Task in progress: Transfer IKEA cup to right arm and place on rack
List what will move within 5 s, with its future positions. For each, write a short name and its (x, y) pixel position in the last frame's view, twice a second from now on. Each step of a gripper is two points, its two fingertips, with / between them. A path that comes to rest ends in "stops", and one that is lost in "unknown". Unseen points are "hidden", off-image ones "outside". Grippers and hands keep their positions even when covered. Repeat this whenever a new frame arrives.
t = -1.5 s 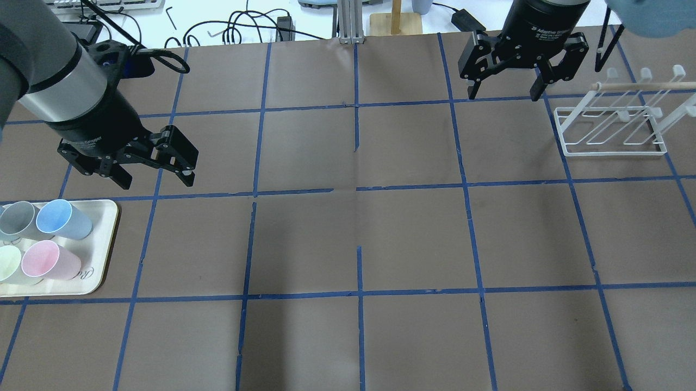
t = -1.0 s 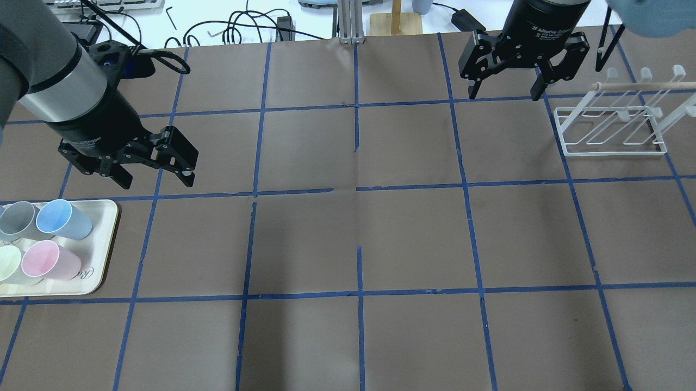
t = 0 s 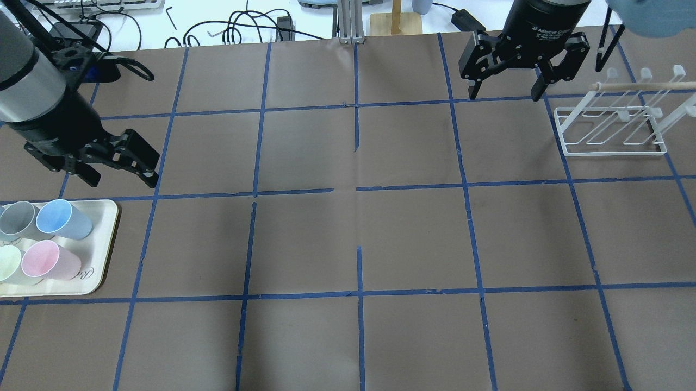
light blue cup: (64, 219) (64, 219) (64, 219) (64, 219) (64, 219) (64, 219) (64, 219) (64, 214) (64, 210) (89, 176) (155, 122)
robot's left gripper: (101, 182)/(154, 183) (23, 180)/(73, 184) outside/(30, 185) outside/(27, 197) (16, 188)/(45, 203) (27, 193)/(53, 209) (36, 200)/(59, 215) (48, 207)/(58, 214) (50, 208)/(51, 209) (73, 178)/(74, 178) (144, 131)/(144, 130)

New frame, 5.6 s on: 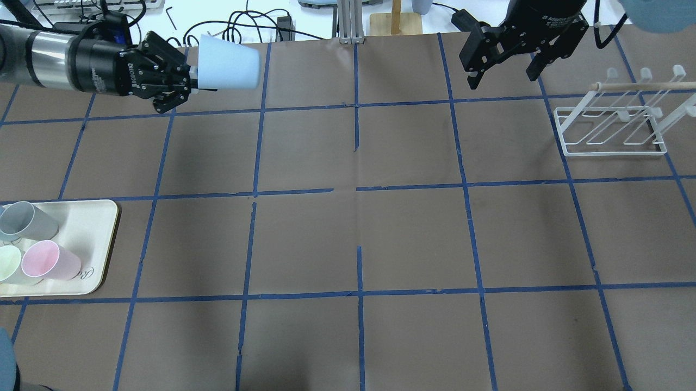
light blue cup: (227, 63) (299, 37) (346, 25) (369, 16) (376, 14) (378, 13) (378, 13) (378, 13) (378, 13) (374, 14) (370, 16)
robot's left gripper: (219, 85)/(219, 84) (299, 59)/(298, 57) (344, 50)/(344, 48) (364, 41)/(363, 39) (372, 40)/(372, 39) (373, 40)/(373, 38) (373, 39)/(373, 37) (373, 38)/(373, 36) (373, 38)/(372, 36) (372, 37)/(372, 35) (367, 56)/(360, 15)
robot's right gripper: (474, 85)/(528, 78) (466, 70)/(509, 54) (459, 25)/(489, 5) outside (409, 15)/outside (401, 18)/outside (395, 21)/outside (385, 32)/outside (382, 32)/(390, 1) (378, 31)/(385, 3) (378, 27)/(384, 3)

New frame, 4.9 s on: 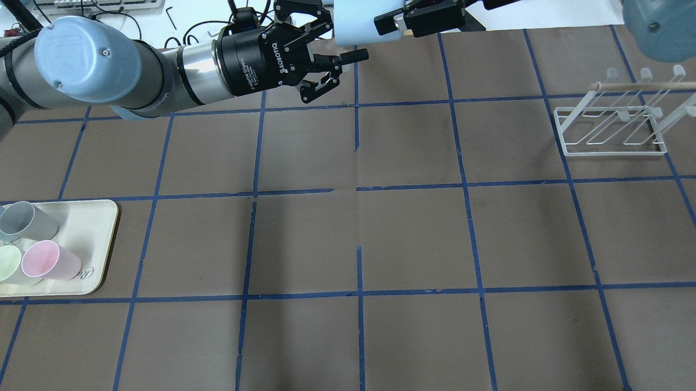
light blue cup: (368, 16) (376, 15) (408, 21) (470, 41) (535, 64) (577, 78) (618, 92) (641, 106) (635, 111) (631, 113) (622, 121)
robot's left gripper: (370, 50)/(365, 20) (355, 70)/(343, 5) (324, 79)/(312, 16) (251, 106)/(248, 47) (154, 161)/(184, 131) (90, 156)/(136, 149) (130, 147)/(180, 142) (144, 146)/(195, 141) (143, 155)/(197, 152) (149, 159)/(204, 159) (146, 158)/(202, 157)
robot's right gripper: (377, 28)/(383, 3) (382, 25)/(389, 2) (409, 34)/(416, 10) (471, 47)/(479, 21) (565, 77)/(569, 48) (646, 94)/(644, 67) (663, 100)/(662, 75) (652, 107)/(653, 83) (645, 114)/(646, 91) (641, 114)/(643, 91) (638, 117)/(640, 92)

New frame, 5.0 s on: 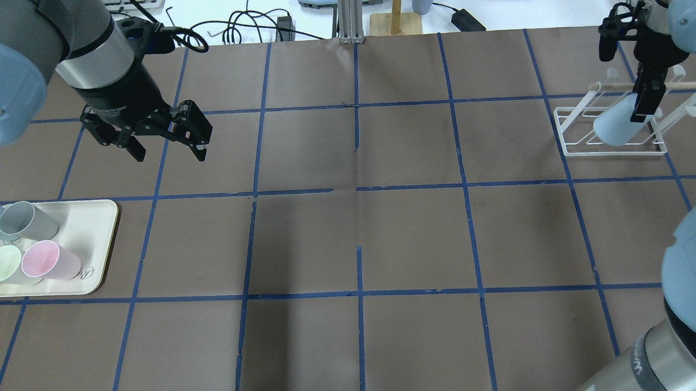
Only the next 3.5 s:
robot's right gripper: (638, 117)/(640, 92) (641, 112)/(645, 79) (607, 75)/(624, 41) (524, 43)/(566, 19) (473, 57)/(528, 55) (470, 88)/(525, 84) (467, 86)/(521, 85) (474, 84)/(529, 82)

